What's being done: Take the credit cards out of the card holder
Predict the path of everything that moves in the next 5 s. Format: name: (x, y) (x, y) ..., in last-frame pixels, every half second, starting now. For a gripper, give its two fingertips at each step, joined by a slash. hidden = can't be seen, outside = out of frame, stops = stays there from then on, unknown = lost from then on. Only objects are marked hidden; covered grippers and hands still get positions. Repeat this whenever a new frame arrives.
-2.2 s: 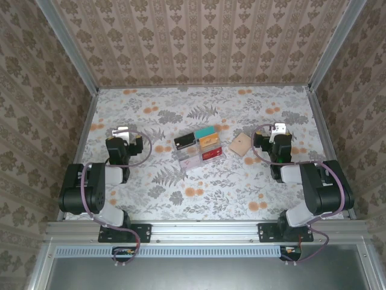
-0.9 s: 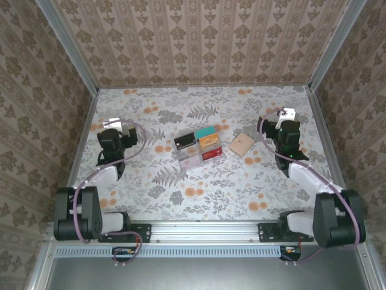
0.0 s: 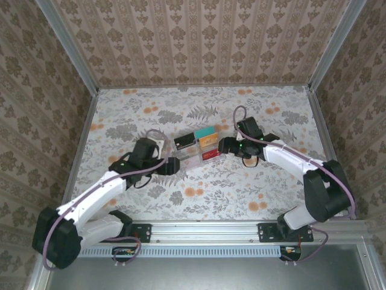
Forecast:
clear acrylic card stand with cards: (197, 149) (197, 149) (195, 144) (194, 139) stops
tan card holder: (241, 144) (241, 144) (241, 144) (241, 144) (241, 144) (239, 147) (234, 150) (228, 153) (225, 157) (221, 159) (217, 162)
robot's left gripper: (162, 162)/(177, 163) (175, 173)/(183, 174) (173, 165)/(179, 166) (172, 155)/(179, 155) (168, 151)/(178, 150) (163, 152)/(178, 149) (156, 155)/(175, 149) (152, 157)/(171, 150) (153, 159)/(172, 152) (163, 161)/(181, 155) (171, 160)/(187, 153)
robot's right gripper: (221, 148)/(235, 151) (219, 153)/(228, 156) (215, 152)/(222, 154) (210, 145)/(218, 146) (236, 131)/(249, 137) (236, 134)/(250, 139) (228, 151)/(241, 155) (226, 142)/(236, 144) (220, 160)/(229, 162) (220, 154)/(229, 156) (220, 156)/(229, 157)

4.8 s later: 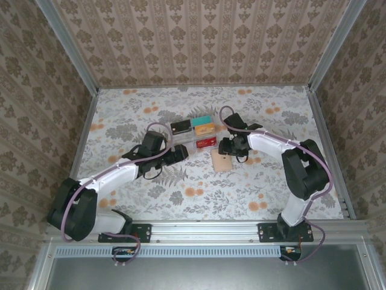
tan card holder: (221, 159) (210, 167) (199, 174) (197, 176) (197, 176) (197, 173) (196, 170) stops
robot's left gripper: (168, 160)/(185, 153) (176, 163)/(189, 157) (184, 175)/(192, 171) (184, 179)/(191, 175) (186, 178)/(192, 174) (190, 173)/(193, 171) (190, 169)/(191, 168) (190, 168)/(191, 167) (190, 168)/(191, 168) (190, 166)/(190, 166) (183, 169)/(191, 165)
robot's right gripper: (222, 152)/(233, 153) (207, 164)/(216, 164) (202, 168)/(209, 168) (204, 173)/(210, 173) (204, 173)/(209, 173) (204, 173)/(209, 173) (199, 163)/(208, 163) (196, 168)/(206, 168) (199, 167)/(205, 167) (203, 167)/(206, 167) (205, 168)/(209, 168)

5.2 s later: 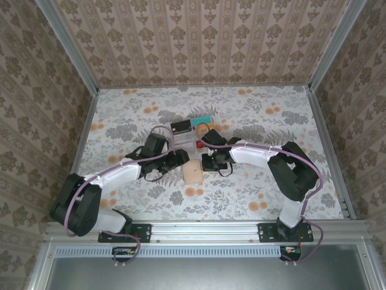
tan card holder: (192, 172) (190, 167) (190, 167) (192, 168) (196, 167) (201, 167) stops
robot's left gripper: (175, 166)/(187, 159) (145, 159)/(163, 149) (143, 161)/(160, 151) (160, 161)/(177, 153) (182, 164)/(198, 158) (188, 164)/(203, 159) (187, 166)/(204, 161) (187, 168)/(204, 163) (191, 167)/(207, 162) (195, 164)/(209, 160) (201, 162)/(210, 159)
robot's right gripper: (205, 168)/(207, 168) (196, 158)/(197, 158) (189, 161)/(191, 161) (216, 160)/(217, 160) (221, 165)/(223, 165) stops

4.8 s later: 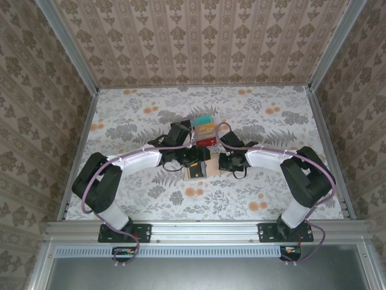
robot's left gripper: (200, 162)/(210, 158) (202, 162)/(211, 159) (200, 163)/(209, 160) (195, 166)/(202, 163) (196, 168)/(201, 166) (197, 169)/(200, 167) (197, 169)/(201, 167) (198, 168)/(200, 166) (198, 168)/(198, 168) (196, 167)/(196, 167) (192, 167)/(196, 165)
robot's right gripper: (223, 167)/(224, 167) (220, 166)/(225, 167) (222, 156)/(231, 157) (207, 160)/(212, 159) (211, 164)/(213, 164) stops

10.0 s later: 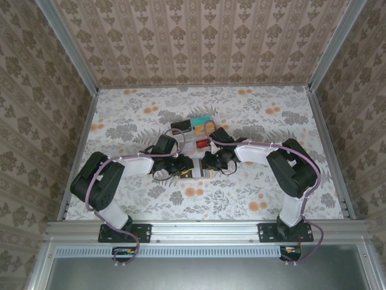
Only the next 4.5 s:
white card with black stripe: (198, 168) (198, 168) (198, 167) (194, 168) (187, 168) (187, 161) (188, 151) (188, 145) stops
robot's left gripper: (190, 169)/(193, 167) (192, 169)/(195, 166) (193, 168)/(193, 168) (187, 168)/(187, 168) (180, 167)/(181, 167) (180, 158)/(180, 158) (182, 149)/(182, 149) (181, 147)/(181, 147) (182, 143)/(184, 140) (183, 141)/(183, 141)
robot's right gripper: (202, 168)/(205, 168) (203, 168)/(206, 168) (203, 167)/(206, 168) (203, 167)/(206, 168) (202, 163)/(207, 164) (192, 149)/(201, 153) (187, 144)/(194, 150) (189, 143)/(189, 143) (188, 140)/(189, 141) (193, 139)/(197, 145)

